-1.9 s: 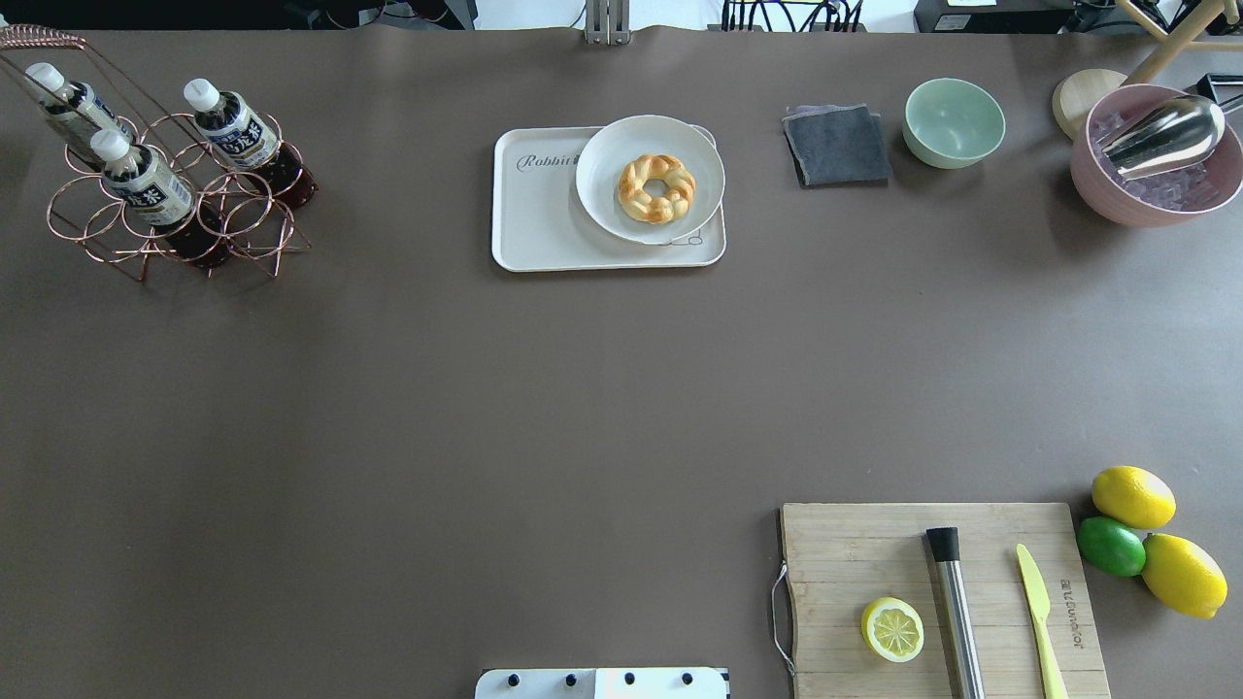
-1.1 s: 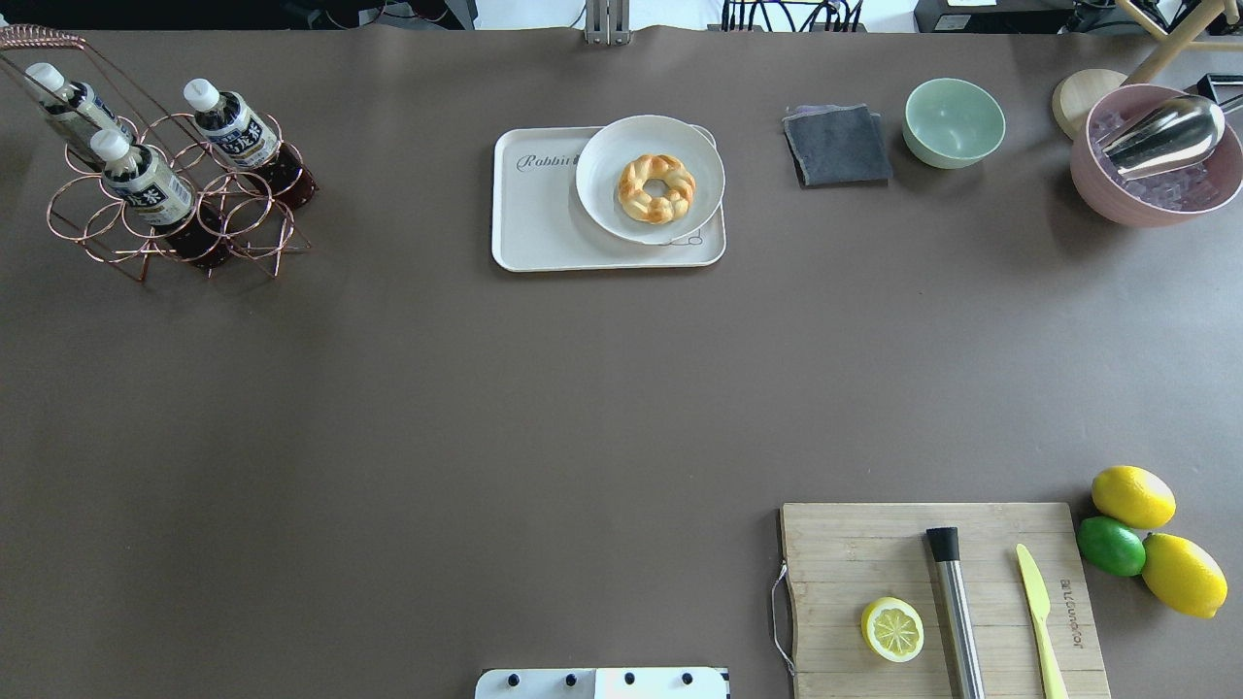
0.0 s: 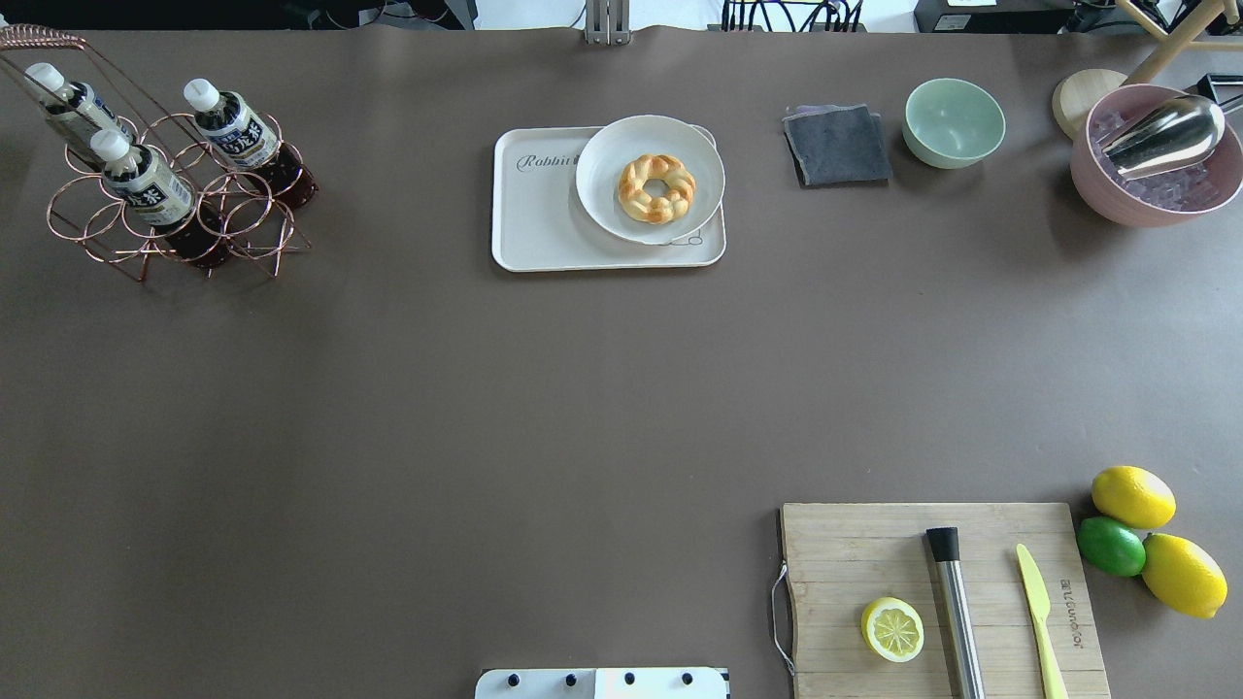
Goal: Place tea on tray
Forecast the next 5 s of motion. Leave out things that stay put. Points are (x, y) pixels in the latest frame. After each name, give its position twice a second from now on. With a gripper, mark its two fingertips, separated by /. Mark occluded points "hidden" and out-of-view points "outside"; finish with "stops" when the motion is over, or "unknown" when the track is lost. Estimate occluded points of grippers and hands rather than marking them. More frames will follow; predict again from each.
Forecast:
robot's left gripper: outside outside outside outside outside outside/(2, 150) (23, 140)/(109, 148) (56, 130)/(137, 140) (79, 137)/(151, 148) (90, 143)/(156, 153) (99, 153)/(146, 160)

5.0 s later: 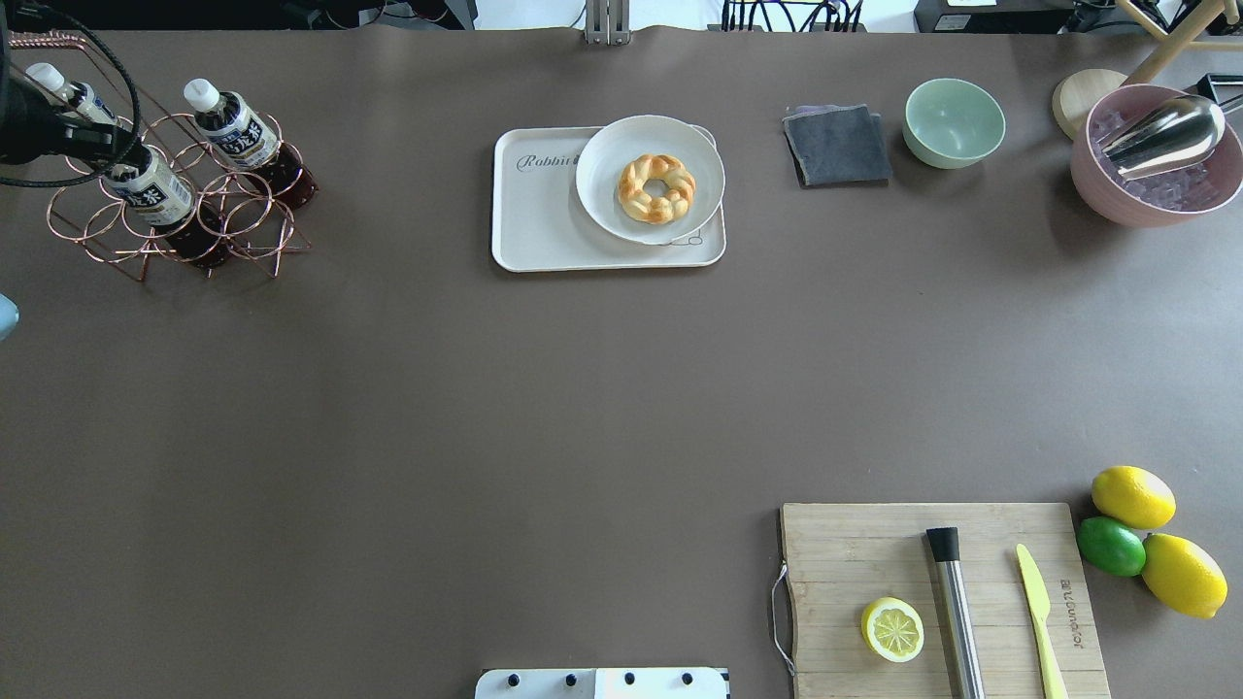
dark tea bottle with white cap: (165, 204) (165, 204) (158, 192) (134, 180) (121, 175) (119, 177) (229, 210) (370, 258) (524, 313) (603, 351) (596, 371)
robot's left gripper: (99, 153)/(145, 160) (110, 155)/(139, 159) (105, 142)/(133, 147) (50, 125)/(81, 129) outside (19, 113)/(49, 117) (191, 148)/(224, 156) (416, 237)/(449, 245) (571, 291)/(603, 298) (587, 318)/(618, 326) (573, 325)/(603, 332)

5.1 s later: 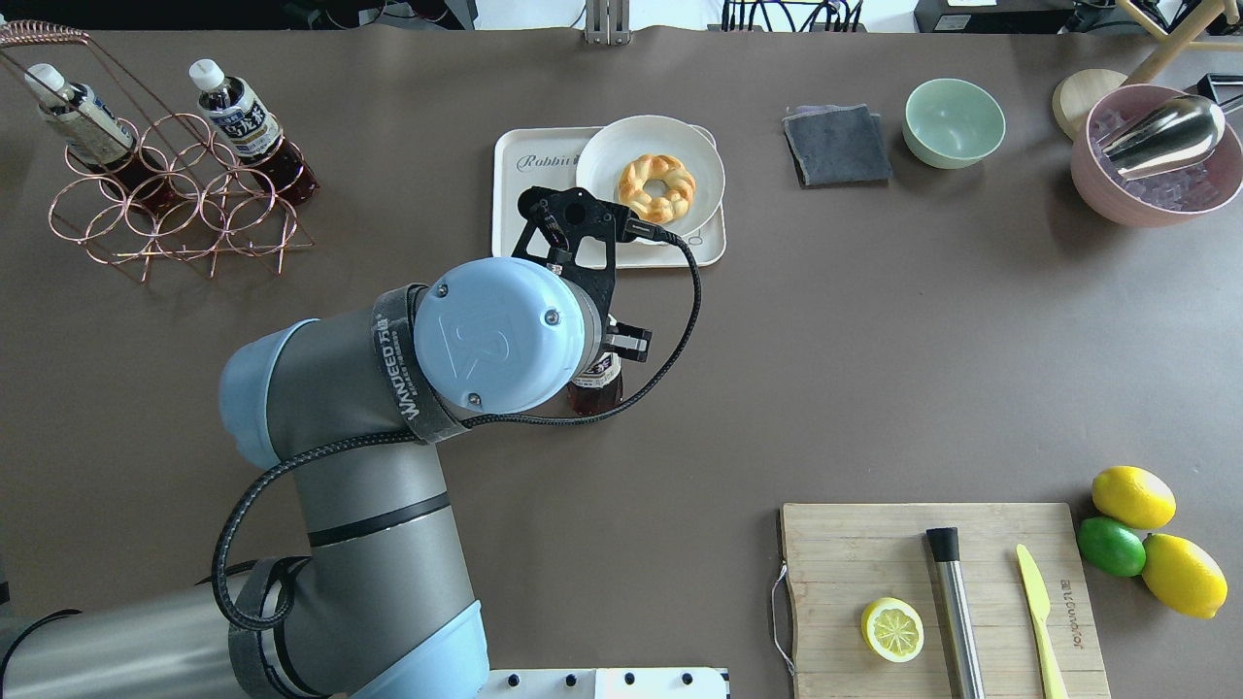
dark tea bottle with white cap: (594, 373) (594, 373) (594, 373) (594, 373) (594, 373) (594, 373) (594, 373) (594, 373) (594, 373) (594, 338) hidden
robot's left gripper: (573, 327)/(603, 334) (569, 332)/(614, 343) (503, 281)/(591, 304) (308, 181)/(393, 202) (155, 180)/(235, 199) (76, 212)/(156, 232) (59, 223)/(138, 243) (59, 223)/(139, 242) (63, 221)/(142, 241) (15, 260)/(94, 281) outside
robot's right gripper: outside outside (1197, 205)/outside (913, 231)/(997, 240) (611, 308)/(707, 320) (527, 360)/(619, 363) (540, 359)/(617, 358) (562, 347)/(620, 345) (575, 336)/(609, 335) (571, 282)/(605, 281) (508, 179)/(541, 179)

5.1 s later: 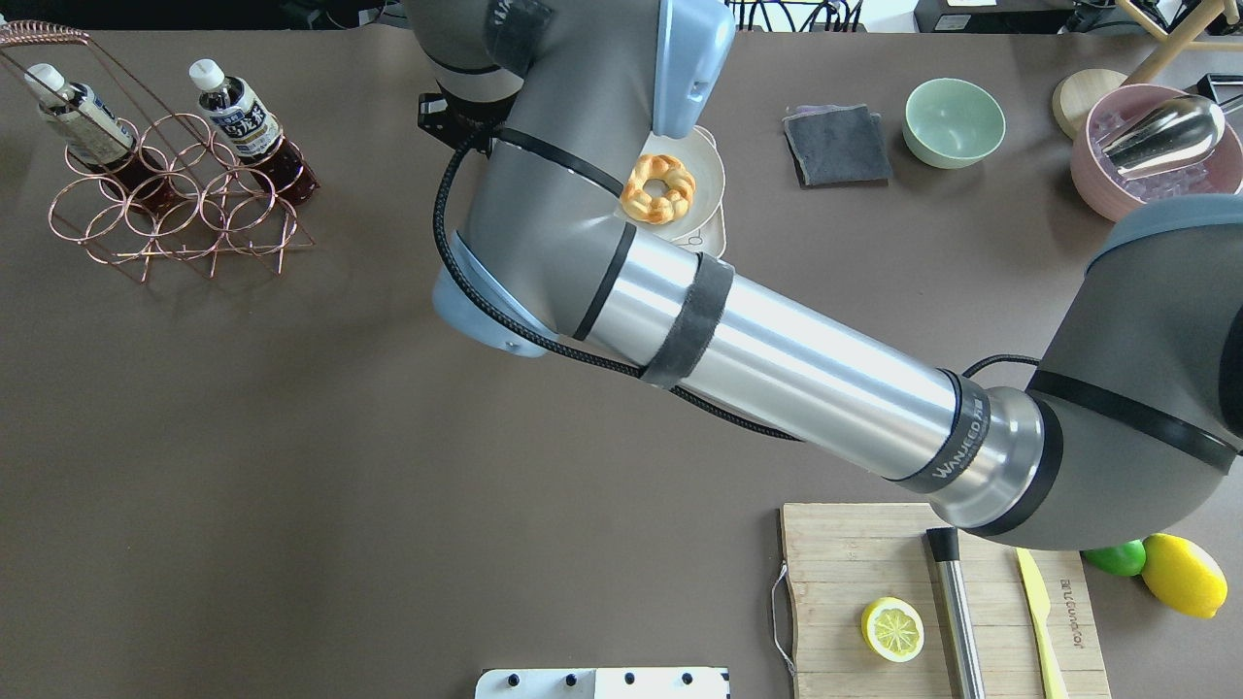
robot's right gripper: (502, 168)/(534, 168) (493, 111)/(523, 112) (500, 106)/(528, 107) (484, 101)/(546, 104) (540, 64)/(622, 69) (815, 67)/(895, 65) (1120, 136)/(1193, 125) outside outside outside outside

